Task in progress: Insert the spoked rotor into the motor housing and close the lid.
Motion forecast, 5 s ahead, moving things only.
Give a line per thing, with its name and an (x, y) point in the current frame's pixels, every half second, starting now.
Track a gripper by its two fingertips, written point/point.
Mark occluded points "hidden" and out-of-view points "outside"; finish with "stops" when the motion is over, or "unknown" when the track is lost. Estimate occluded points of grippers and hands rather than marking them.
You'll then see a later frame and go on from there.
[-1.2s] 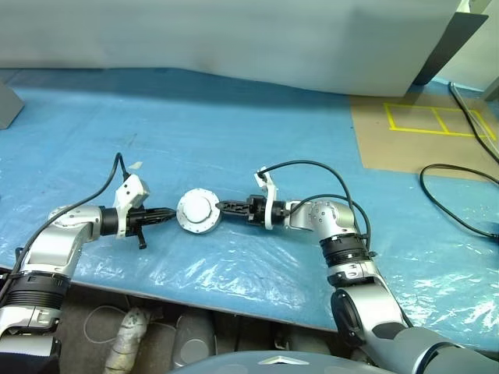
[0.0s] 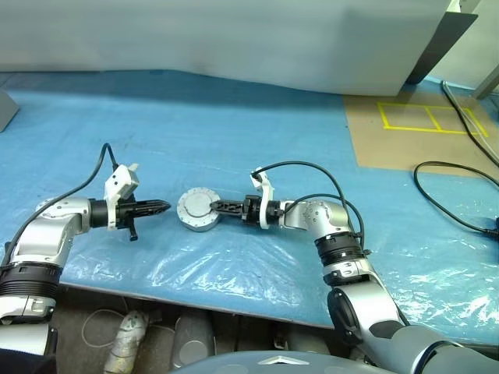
round motor housing with lid: (199, 210) (199, 210) (200, 210) (199, 210) (202, 209) (219, 192) (225, 165) (221, 155) stops
left gripper: (171, 205)/(169, 207) (184, 202)/(182, 205) (185, 203)/(183, 206) (185, 202)/(183, 205) (180, 193)/(178, 196) (177, 176)/(174, 180) (187, 163)/(183, 169) (202, 152)/(197, 161) (219, 145)/(213, 157) (225, 142)/(219, 154) (224, 144)/(219, 154)
right gripper: (210, 205)/(214, 210) (209, 205)/(214, 210) (208, 206)/(214, 210) (209, 206)/(214, 210) (216, 203)/(221, 208) (234, 187)/(239, 193) (243, 160)/(247, 169) (241, 151)/(245, 160) (240, 149)/(245, 159) stops

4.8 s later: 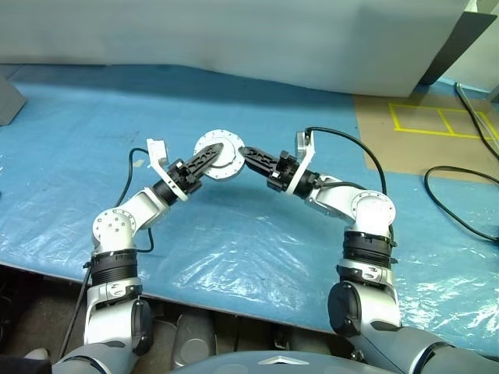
round motor housing with lid: (219, 156) (225, 157) (205, 156) (178, 157) (150, 159) (147, 159) stops
left gripper: (223, 143)/(218, 153) (226, 145)/(221, 154) (190, 147)/(186, 155) (138, 152)/(136, 160) (87, 157)/(85, 164) (147, 153)/(154, 166) (223, 157)/(238, 177) (225, 157)/(240, 179) (221, 153)/(237, 174) (218, 149)/(235, 169) (216, 146)/(233, 166)
right gripper: (239, 149)/(243, 159) (238, 145)/(242, 161) (235, 145)/(240, 161) (233, 147)/(238, 161) (230, 149)/(236, 162) (261, 153)/(255, 163) (297, 158)/(277, 165) (296, 158)/(274, 169) (297, 155)/(276, 166) stops

